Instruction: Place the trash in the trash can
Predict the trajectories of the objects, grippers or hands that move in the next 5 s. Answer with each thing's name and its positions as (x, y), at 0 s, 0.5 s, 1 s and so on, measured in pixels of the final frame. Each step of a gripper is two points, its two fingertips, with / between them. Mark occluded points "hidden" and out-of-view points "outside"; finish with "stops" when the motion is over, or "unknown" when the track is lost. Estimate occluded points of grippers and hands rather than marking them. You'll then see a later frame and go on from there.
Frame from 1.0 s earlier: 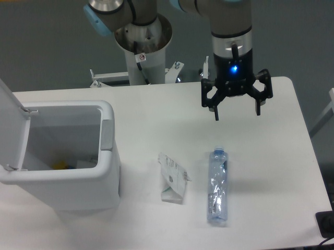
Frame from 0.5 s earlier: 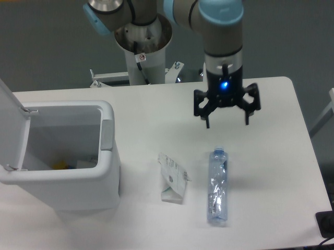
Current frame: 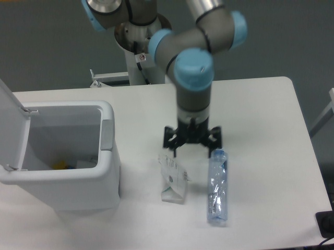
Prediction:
white plastic wrapper: (173, 179) (174, 181) (175, 184) (175, 189) (190, 193) (157, 181) (110, 165) (75, 153) (86, 155) (89, 156) (89, 156)
gripper: (205, 155)/(173, 154) (181, 175)/(152, 176) (169, 179)/(164, 180) (172, 179)/(172, 179) (200, 191)/(200, 191) (165, 140)/(165, 140) (70, 118)/(70, 118) (80, 115)/(36, 103) (181, 118)/(140, 117) (261, 165)/(228, 172) (247, 195)/(215, 194)

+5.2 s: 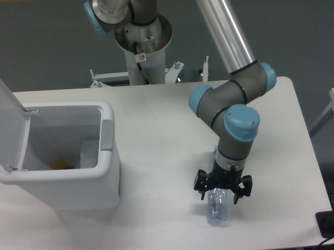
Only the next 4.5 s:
clear plastic bottle: (218, 187) (218, 187) (218, 187) (219, 187) (219, 187) (223, 189) (196, 187) (135, 171) (48, 164) (63, 156)
gripper: (236, 201)/(206, 197) (233, 204)/(204, 200) (234, 204)/(205, 201) (228, 205)/(208, 202) (227, 205)/(209, 203) (234, 205)/(214, 203) (239, 220)/(212, 220) (160, 192)/(125, 188) (61, 183)/(30, 174) (55, 163)/(9, 148)

